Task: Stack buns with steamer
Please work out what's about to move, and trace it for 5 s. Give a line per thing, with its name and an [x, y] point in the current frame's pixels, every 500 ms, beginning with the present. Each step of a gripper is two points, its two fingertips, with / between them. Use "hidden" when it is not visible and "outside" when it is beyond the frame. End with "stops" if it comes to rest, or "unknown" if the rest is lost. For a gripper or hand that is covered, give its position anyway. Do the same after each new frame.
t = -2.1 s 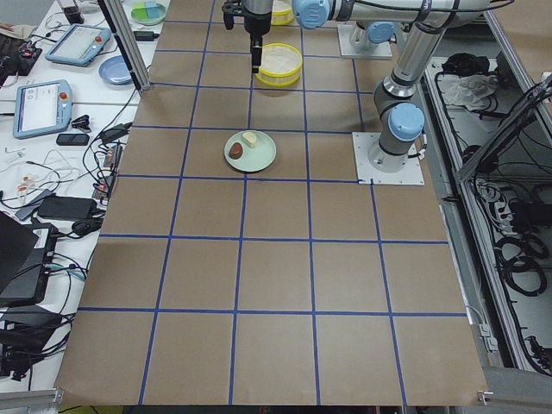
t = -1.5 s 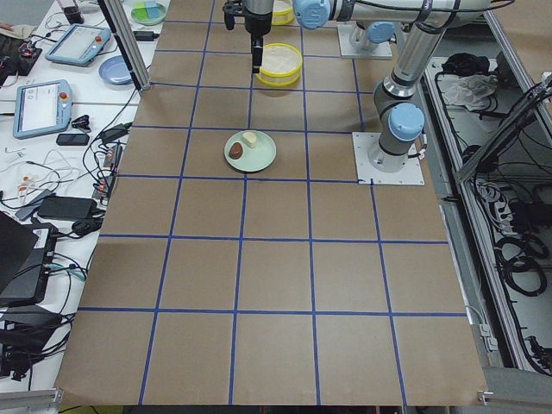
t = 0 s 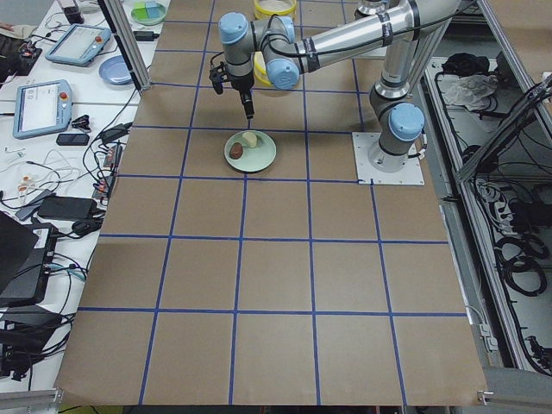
pale cream bun: [249, 139] [249, 139] [249, 139] [249, 139] [248, 137] [246, 131] [245, 124] [255, 104] [264, 83] [273, 63] [276, 65]
robot's left gripper: [250, 118]/[245, 100] [255, 131]/[246, 114] [256, 140]/[247, 125] [255, 145]/[247, 130] [255, 146]/[249, 135] [251, 142]/[249, 139] [244, 125]/[243, 122] [247, 89]/[246, 87] [260, 66]/[259, 64] [275, 66]/[274, 64] [278, 66]/[278, 64]
robot's right gripper: outside outside outside outside [268, 1]/outside outside outside outside outside [273, 8]/[273, 8] [273, 14]/[272, 13]

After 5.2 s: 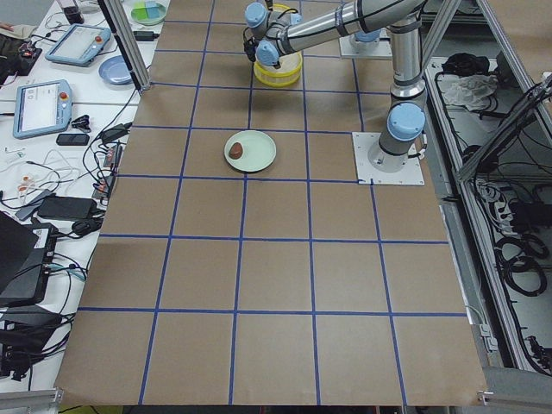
yellow steamer tier: [276, 22] [276, 28] [276, 35] [276, 40] [277, 44] [277, 47] [277, 50] stops
robot's left gripper: [279, 68]/[277, 62] [280, 71]/[273, 55] [274, 71]/[268, 55] [248, 81]/[244, 65] [236, 102]/[234, 86] [232, 122]/[234, 106] [228, 140]/[234, 124] [226, 148]/[234, 134] [227, 153]/[235, 140] [231, 159]/[238, 144] [236, 157]/[242, 146]
robot's right gripper: [273, 14]/[272, 13] [272, 17]/[272, 16] [271, 20]/[271, 19] [272, 28]/[271, 27] [273, 38]/[272, 37] [272, 40]/[272, 39] [273, 38]/[272, 37] [273, 40]/[273, 39] [273, 41]/[273, 40] [272, 41]/[271, 37] [265, 18]/[262, 6]

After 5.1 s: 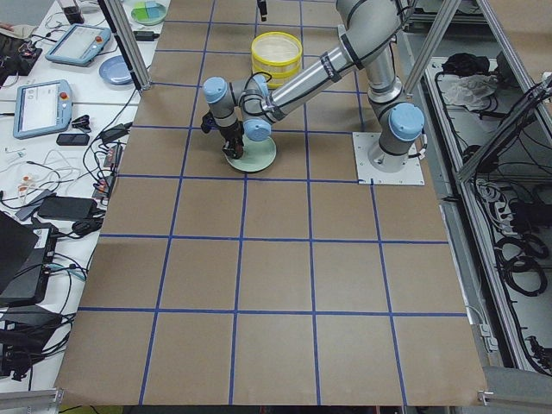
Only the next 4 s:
brown bun: [235, 151] [232, 131] hidden hidden hidden hidden [279, 55] stops
robot's left gripper: [237, 157]/[241, 147] [233, 143]/[234, 140] [237, 102]/[237, 99] [253, 63]/[252, 61] [267, 50]/[266, 47] [277, 50]/[275, 47] [276, 54]/[268, 37] [256, 68]/[252, 52] [240, 89]/[241, 73]
robot's right gripper: [265, 14]/[262, 1] outside stops

